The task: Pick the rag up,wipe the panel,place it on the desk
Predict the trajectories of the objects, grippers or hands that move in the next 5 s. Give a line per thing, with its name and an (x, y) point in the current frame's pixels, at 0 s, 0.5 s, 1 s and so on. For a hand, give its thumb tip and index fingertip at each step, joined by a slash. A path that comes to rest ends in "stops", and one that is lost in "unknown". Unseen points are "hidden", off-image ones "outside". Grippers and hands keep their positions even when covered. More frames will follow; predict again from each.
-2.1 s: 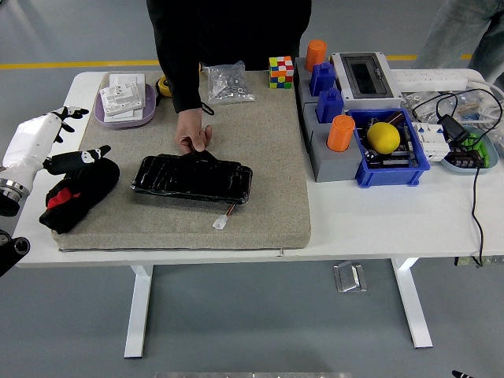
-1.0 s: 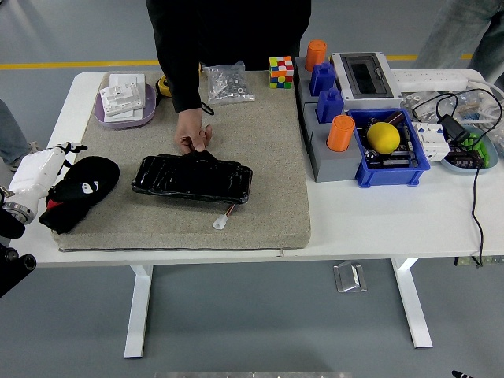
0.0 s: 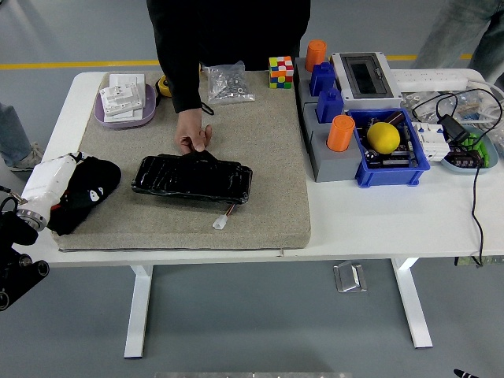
black rag with red patch: (82, 195) (81, 196) (80, 192) (88, 180) (106, 169) (126, 167) (148, 169) (177, 173) (202, 180) (222, 185) (229, 186)
left robot hand: (107, 190)/(94, 159) (103, 187)/(89, 162) (101, 180)/(88, 157) (109, 168)/(96, 145) (127, 160)/(114, 135) (147, 159)/(137, 132) (169, 163)/(161, 134) (198, 168)/(193, 137) (224, 177)/(222, 145) (244, 184)/(245, 153) (251, 186)/(253, 155)
right robot hand: (449, 376)/(454, 371) (448, 376)/(454, 371) (448, 376)/(453, 370) (448, 376)/(454, 369) (450, 376)/(456, 369) (453, 376)/(458, 371) (454, 376)/(460, 371) (457, 376)/(463, 370) stops

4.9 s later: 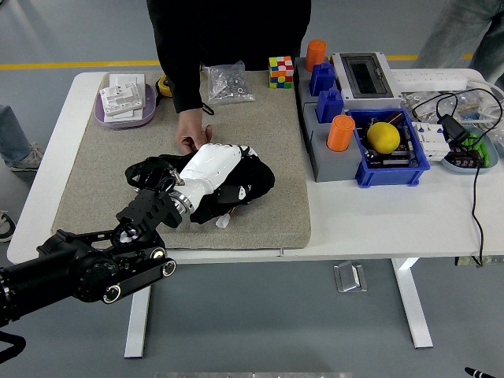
black rag with red patch: (232, 187) (218, 181) (199, 176) (181, 169) (158, 163) (136, 161) (132, 162) (152, 164) (182, 170) (206, 178) (229, 191)
left robot hand: (254, 187)/(257, 157) (239, 179)/(240, 149) (219, 170)/(219, 141) (201, 164)/(198, 134) (178, 157)/(174, 128) (157, 154)/(152, 126) (153, 155)/(147, 127) (171, 159)/(168, 130) (202, 166)/(202, 137) (227, 176)/(231, 146) (250, 192)/(256, 162)

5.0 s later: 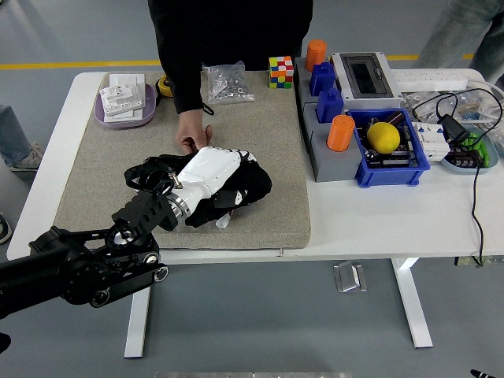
black rag with red patch: (229, 191) (218, 186) (194, 181) (172, 177) (143, 172) (129, 172) (133, 171) (161, 171) (186, 174) (208, 178) (224, 185)
left robot hand: (250, 192)/(256, 162) (239, 184)/(243, 154) (213, 176)/(216, 148) (191, 171)/(192, 143) (161, 166)/(160, 139) (150, 165)/(146, 138) (152, 164)/(149, 137) (181, 167)/(181, 138) (206, 170)/(207, 141) (228, 176)/(233, 146) (244, 185)/(251, 155)

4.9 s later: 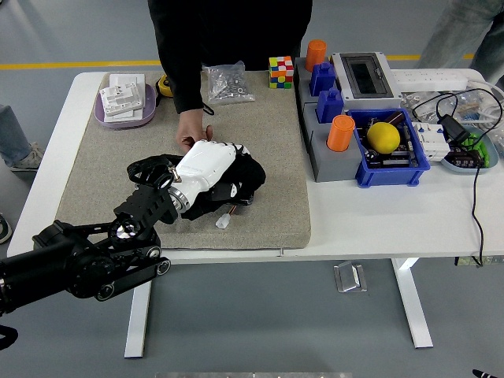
black rag with red patch: (224, 185) (228, 185) (207, 177) (181, 170) (150, 164) (120, 163) (98, 164) (90, 172) (86, 183) (84, 189) (84, 191)
left robot hand: (243, 185)/(250, 155) (248, 183)/(254, 154) (226, 174)/(230, 145) (201, 166)/(203, 138) (170, 158)/(169, 130) (140, 156)/(136, 128) (118, 156)/(111, 128) (108, 162)/(98, 136) (105, 171)/(93, 146) (106, 177)/(92, 152) (114, 183)/(95, 151)
right robot hand: (468, 376)/(473, 372) (467, 376)/(472, 372) (465, 376)/(471, 374) (464, 376)/(469, 374) (463, 376)/(469, 375) (463, 376)/(468, 375) (460, 376)/(466, 373) stops

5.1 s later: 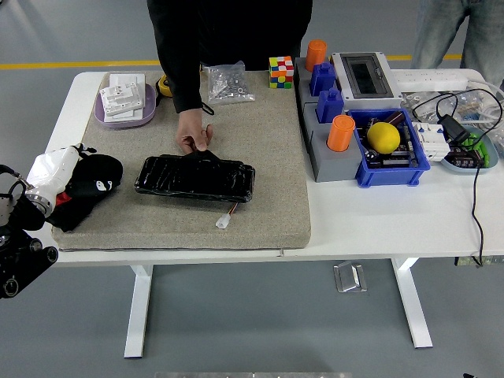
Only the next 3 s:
left robot hand: (116, 184)/(96, 150) (117, 169)/(98, 137) (111, 113)/(85, 92) (110, 99)/(86, 77) (101, 64)/(77, 37) (64, 29)/(49, 17) (37, 3)/(24, 1)

